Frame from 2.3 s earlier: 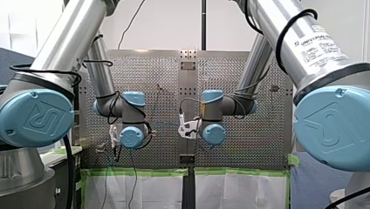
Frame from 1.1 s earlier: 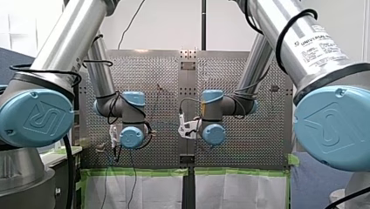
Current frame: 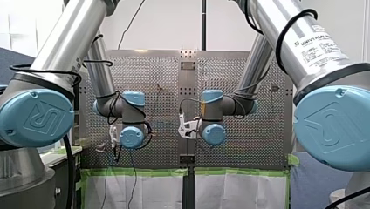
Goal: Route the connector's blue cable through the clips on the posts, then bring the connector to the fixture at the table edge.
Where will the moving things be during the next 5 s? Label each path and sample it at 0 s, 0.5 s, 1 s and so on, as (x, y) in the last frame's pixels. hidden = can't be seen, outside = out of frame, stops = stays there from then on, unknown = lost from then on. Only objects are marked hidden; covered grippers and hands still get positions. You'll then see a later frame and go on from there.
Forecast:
robot's left gripper: (145, 127) (145, 127) (145, 127) (145, 127) (145, 127) (145, 127) (145, 128) (145, 136) (145, 136) (145, 136) (151, 131)
robot's right gripper: (198, 123) (198, 123) (198, 123) (198, 123) (198, 123) (198, 123) (198, 123) (201, 135) (201, 135) (201, 135) (194, 126)

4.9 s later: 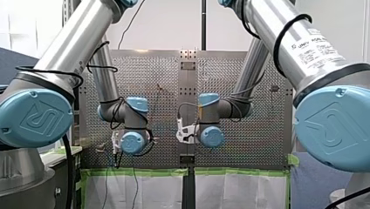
blue cable with connector: (134, 166) (139, 156) (137, 150) (137, 146) (138, 143) (135, 140) (134, 138) stops
robot's left gripper: (148, 135) (148, 121) (145, 113) (146, 109) (145, 104) (142, 100) (142, 92) (145, 88) stops
robot's right gripper: (196, 129) (197, 116) (199, 97) (200, 92) (202, 91) (202, 86) (203, 85) (206, 84) (206, 83) (207, 83) (211, 83)

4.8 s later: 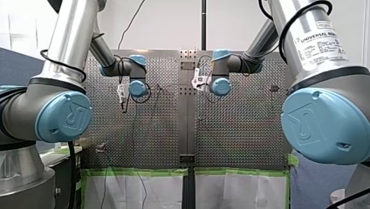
blue cable with connector: (135, 135) (134, 135) (134, 135) (136, 135) (137, 135) (141, 135) (145, 135) stops
robot's left gripper: (144, 90) (143, 89) (143, 89) (144, 90) (145, 94) (149, 95) (149, 92) (153, 86) (151, 87) (154, 84) (164, 85)

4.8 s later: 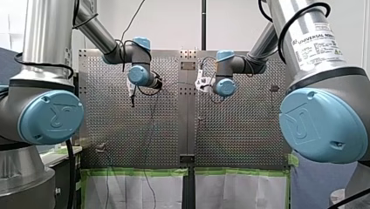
robot's left gripper: (159, 83) (170, 85) (170, 85) (170, 89) (170, 87) (168, 87) (167, 87) (172, 89) (178, 100) (178, 108) (178, 110)
robot's right gripper: (211, 85) (211, 85) (211, 85) (211, 86) (210, 86) (210, 86) (211, 86) (213, 90) (218, 98) (223, 104) (230, 110)

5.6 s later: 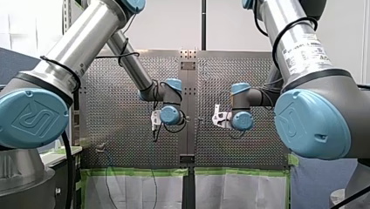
robot's left gripper: (181, 119) (183, 122) (185, 122) (187, 120) stops
robot's right gripper: (231, 120) (232, 125) (235, 125) (238, 124) (240, 123) (242, 123) (242, 122) (243, 122) (243, 122) (243, 121) (243, 119)

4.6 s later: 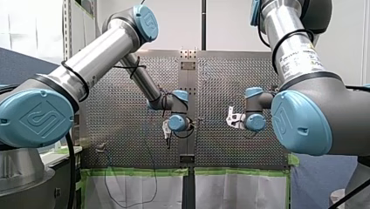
robot's left gripper: (190, 125) (189, 121) (188, 118) (187, 121) (191, 122) (194, 125) (193, 122) (196, 122) (198, 122) (198, 122) (197, 116)

